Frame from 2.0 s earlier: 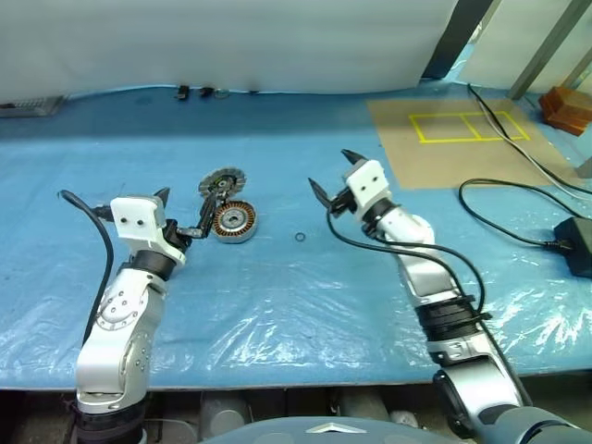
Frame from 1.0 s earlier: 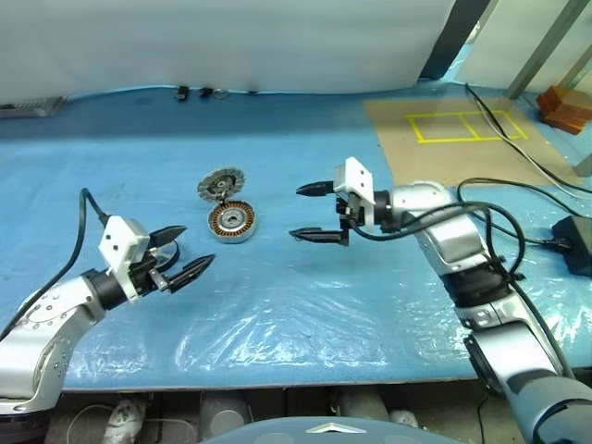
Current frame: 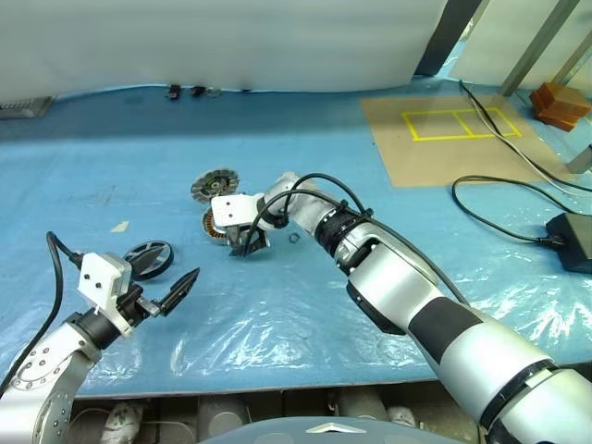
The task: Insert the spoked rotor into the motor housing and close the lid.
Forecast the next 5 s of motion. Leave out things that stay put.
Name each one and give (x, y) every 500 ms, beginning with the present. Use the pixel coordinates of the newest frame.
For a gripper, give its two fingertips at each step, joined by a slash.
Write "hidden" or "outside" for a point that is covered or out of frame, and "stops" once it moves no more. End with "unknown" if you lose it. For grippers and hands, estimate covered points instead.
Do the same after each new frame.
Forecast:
motor housing with copper coils: (227, 224) (227, 226) (236, 221) (242, 235) (248, 250) (255, 255) (261, 258) (255, 258) stops
round grey motor lid: (216, 185) (215, 189) (228, 181) hidden hidden hidden (254, 221) (249, 223) stops
left gripper: (165, 247)/(200, 268) (172, 252)/(208, 270) (182, 246)/(219, 265) (190, 242)/(223, 265) (198, 238)/(227, 264) (206, 235)/(235, 261) (216, 233)/(240, 265) (214, 237)/(239, 269) (216, 243)/(240, 276) (222, 258)/(244, 293) (221, 261)/(242, 296)
right gripper: (222, 209)/(228, 250) (221, 211)/(230, 247) (232, 205)/(241, 242) (236, 219)/(242, 262) (241, 232)/(243, 281) (264, 232)/(263, 274) (313, 219)/(307, 246) (318, 222)/(304, 243) (304, 222)/(292, 245) (300, 227)/(289, 250) (299, 232)/(295, 241)

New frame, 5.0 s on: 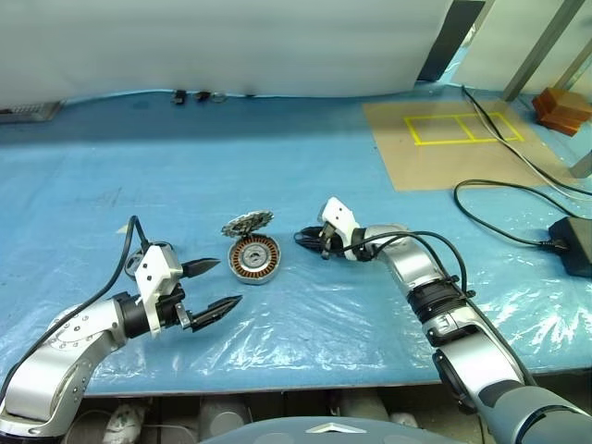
small black ring: (298, 237) (290, 238) (258, 256) stops
left gripper: (221, 261)/(242, 296) (218, 264)/(240, 299) (206, 271)/(231, 305) (206, 270)/(232, 304) (208, 272)/(235, 306) (210, 273)/(236, 307) (210, 275)/(236, 309) (212, 273)/(238, 307) stops
right gripper: (299, 232)/(295, 241) (290, 231)/(288, 242) (261, 249)/(258, 258) (257, 247)/(254, 257) (256, 247)/(253, 259) (254, 247)/(252, 259) (253, 247)/(251, 259) (254, 247)/(252, 259) (256, 246)/(255, 259) (256, 246)/(255, 259) (253, 241)/(256, 265)

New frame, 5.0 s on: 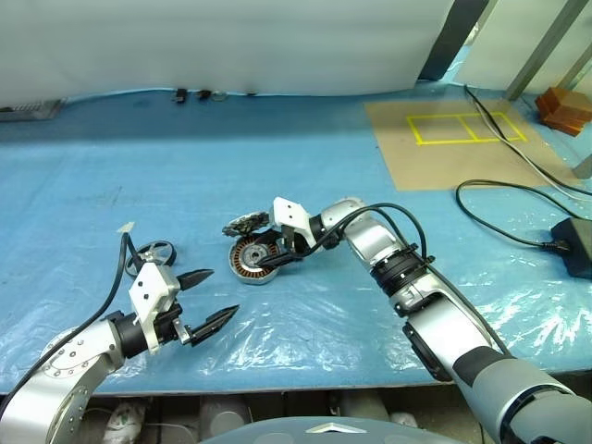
left gripper: (215, 271)/(240, 305) (216, 270)/(240, 305) (216, 270)/(242, 304) (220, 267)/(245, 302) (219, 267)/(244, 301) (194, 252)/(221, 284) (155, 225)/(173, 248) (146, 223)/(153, 240) (151, 229)/(156, 254) (156, 235)/(160, 269) (160, 241)/(163, 276)
right gripper: (253, 241)/(256, 265) (256, 242)/(255, 246) (250, 244)/(249, 248) (253, 242)/(252, 246) (251, 249)/(249, 255) (276, 238)/(275, 243) (298, 245)/(297, 249) (309, 253)/(309, 256) (311, 255)/(310, 259) stops

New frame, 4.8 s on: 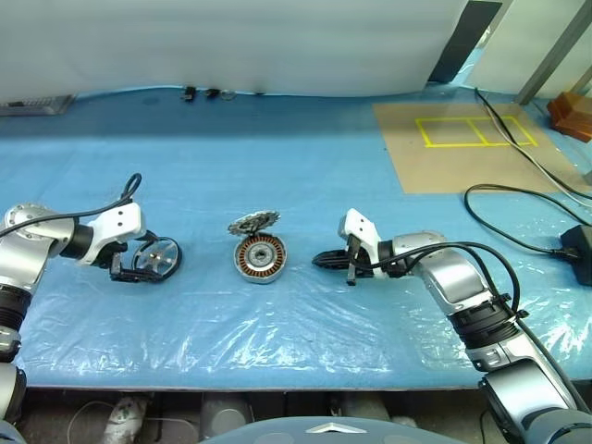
spoked rotor: (157, 260) (160, 261) (163, 261) (167, 262) (167, 261) (167, 260) (167, 265) (165, 269) (164, 273) (214, 262) (246, 250)
left gripper: (159, 239)/(162, 276) (163, 244)/(165, 276) (166, 249)/(168, 276) (169, 250)/(170, 278) (169, 247)/(170, 278) (169, 245)/(170, 278) (169, 249)/(171, 278) (170, 253)/(172, 277) (170, 258)/(174, 275) (215, 247)/(219, 263) (246, 236)/(251, 252)
right gripper: (313, 259)/(312, 263) (313, 259)/(313, 262) (314, 258)/(313, 262) (314, 260)/(313, 263) (314, 261)/(313, 265) (314, 263)/(313, 266) (314, 263)/(313, 266) (314, 262)/(313, 266) (314, 262)/(314, 265) (322, 252)/(321, 255) (328, 248)/(327, 251)

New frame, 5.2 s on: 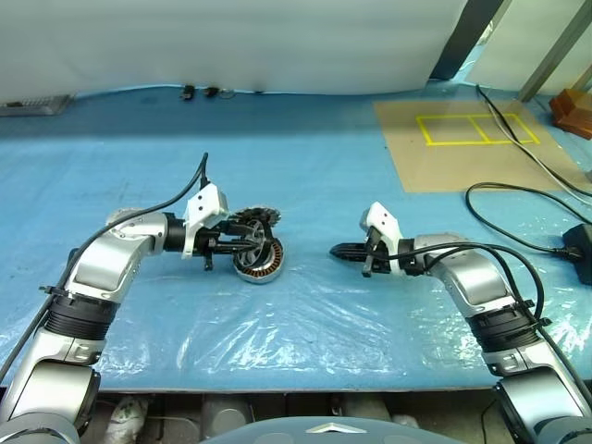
round grey motor lid: (254, 218) (248, 222) (244, 219) (248, 219) (244, 220) (251, 220) (257, 220) (254, 231) (253, 247) (256, 249) (258, 252)
spoked rotor: (253, 244) (250, 255) (247, 251) (246, 248) (245, 254) (249, 254) (254, 254) (253, 254) (253, 254) hidden hidden
left gripper: (253, 230)/(259, 245) (252, 241)/(255, 258) (249, 236)/(253, 252) (246, 234)/(250, 250) (241, 235)/(247, 252) (225, 210)/(236, 228) (209, 185)/(225, 205) (211, 181)/(229, 196) (206, 189)/(224, 201) (166, 205)/(185, 214) (125, 222)/(146, 227)
right gripper: (330, 249)/(329, 253) (332, 253)/(332, 257) (330, 255)/(329, 258) (328, 255)/(327, 258) (324, 251)/(323, 254) (313, 227)/(311, 230) (301, 203)/(299, 206) (269, 207)/(267, 211) (251, 237)/(249, 241) (259, 231)/(257, 235) (267, 226)/(265, 230)

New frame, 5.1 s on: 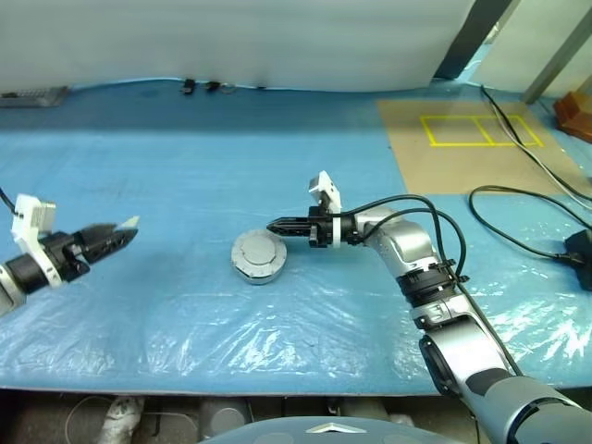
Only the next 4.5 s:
left gripper: (117, 225)/(138, 229) (161, 239)/(183, 248) (206, 236)/(226, 250) (202, 237)/(222, 250) (206, 240)/(227, 252) (212, 240)/(231, 250) (218, 240)/(236, 249) (223, 245)/(232, 250) (217, 254)/(221, 256) (214, 255)/(217, 257)
right gripper: (268, 225)/(266, 228) (262, 229)/(260, 241) (253, 233)/(250, 257) (246, 234)/(243, 271) (245, 233)/(241, 265) (244, 232)/(240, 263) stops

